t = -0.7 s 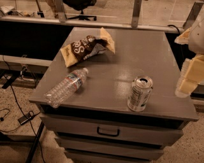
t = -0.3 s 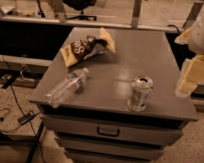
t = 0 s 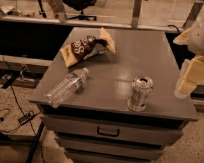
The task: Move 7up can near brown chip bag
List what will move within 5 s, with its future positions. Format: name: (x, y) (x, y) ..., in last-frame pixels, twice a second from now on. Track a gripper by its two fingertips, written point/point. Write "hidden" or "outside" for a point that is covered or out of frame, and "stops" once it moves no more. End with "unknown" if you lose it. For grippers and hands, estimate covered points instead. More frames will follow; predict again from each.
silver 7up can: (140, 94) (140, 94) (139, 95) (138, 97) (136, 100) (137, 95) (137, 90) (133, 79) (129, 68) (124, 59) (117, 57)
robot gripper: (178, 96)/(174, 42) (170, 105)/(162, 51) (159, 107)/(151, 62) (147, 106)/(141, 74) (135, 105)/(131, 87) (135, 100)/(132, 82) (135, 95)/(133, 77) (130, 82)/(130, 66) (125, 70)/(126, 55) (119, 60)/(121, 47) (112, 57)/(115, 46)

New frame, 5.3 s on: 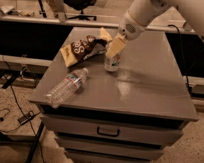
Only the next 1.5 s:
silver 7up can: (113, 56) (110, 56) (110, 58) (110, 59)
robot gripper: (107, 56)/(111, 45) (105, 56)/(108, 45) (103, 59)/(108, 44) (102, 62)/(107, 42)

